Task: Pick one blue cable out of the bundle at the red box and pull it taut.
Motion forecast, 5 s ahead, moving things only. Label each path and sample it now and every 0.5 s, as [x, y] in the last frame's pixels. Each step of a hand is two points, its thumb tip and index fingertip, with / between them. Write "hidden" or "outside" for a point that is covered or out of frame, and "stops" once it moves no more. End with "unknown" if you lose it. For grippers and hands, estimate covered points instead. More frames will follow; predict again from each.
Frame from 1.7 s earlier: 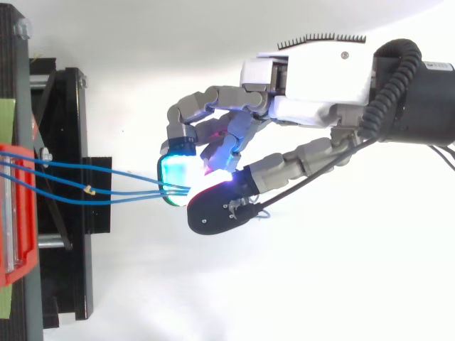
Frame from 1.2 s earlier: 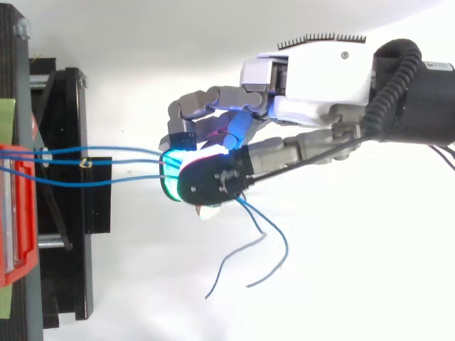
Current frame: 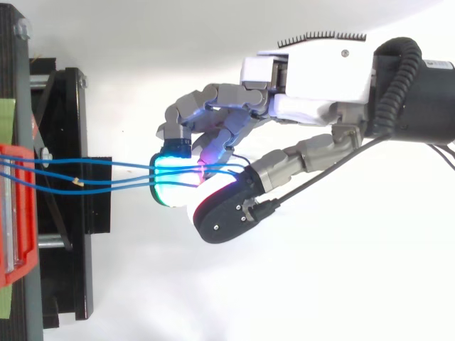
blue cable: [139, 166] [139, 168] [139, 170] [139, 172] [141, 175] [141, 174] [141, 172] [141, 163] [141, 145] [141, 148] [141, 150]
blue cable with yellow tag: [134, 179] [134, 180] [134, 182] [134, 183] [134, 185] [134, 185] [134, 183] [133, 174] [132, 160] [132, 162] [132, 164]
blue cable: [134, 186] [134, 188] [134, 189] [134, 191] [134, 204] [134, 205] [135, 204] [125, 202] [93, 213] [95, 211] [96, 209]
robot hand: [197, 223]/[171, 198] [189, 210]/[172, 201] [188, 209]/[171, 202] [187, 209]/[171, 203] [196, 221]/[171, 205] [190, 211]/[170, 205] [187, 208]/[170, 203] [193, 209]/[169, 189] [181, 169]/[166, 164] [185, 181]/[167, 167] [186, 184]/[167, 169]

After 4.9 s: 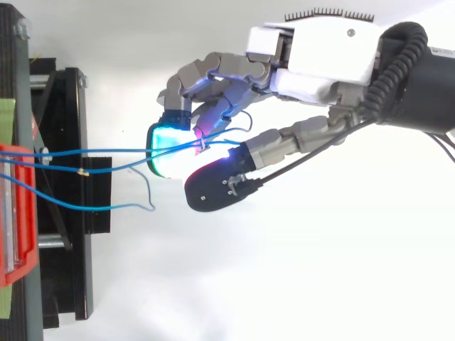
blue cable: [141, 151] [141, 149] [142, 159] [142, 162] [142, 160] [142, 160] [142, 165] [142, 171] stops
blue cable with yellow tag: [132, 164] [132, 164] [132, 171] [132, 175] [129, 180] [117, 200] [100, 205] [90, 206] stops
robot hand: [188, 190]/[167, 169] [175, 158]/[166, 168] [176, 164]/[165, 166] [179, 172]/[165, 166] [180, 171]/[168, 167] [183, 174]/[178, 170] [184, 181]/[178, 176] [187, 191]/[177, 183] [192, 206]/[177, 187] [195, 212]/[179, 190] [190, 204]/[180, 193]

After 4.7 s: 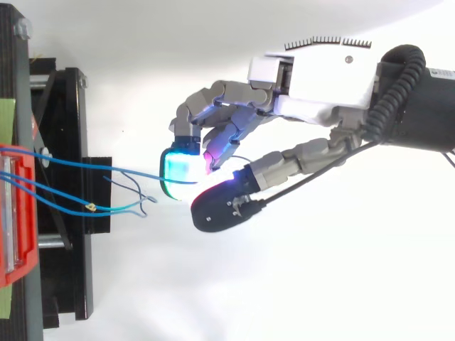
blue cable: [142, 174] [142, 172] [143, 174] [144, 174] [144, 174] [148, 179] [153, 185] [153, 185] [153, 187] [157, 185] [160, 182]
blue cable: [91, 215] [91, 214] [91, 216] [91, 217] [91, 217] [91, 218] [91, 220] [91, 220] [91, 221] [89, 224] [88, 226]
robot hand: [196, 212]/[180, 192] [191, 205]/[180, 193] [193, 207]/[183, 193] [193, 205]/[184, 193] [190, 200]/[183, 193] [191, 202]/[184, 193] [193, 206]/[185, 193] [193, 208]/[186, 194] [194, 211]/[185, 196] [200, 208]/[190, 193] [206, 206]/[196, 190]

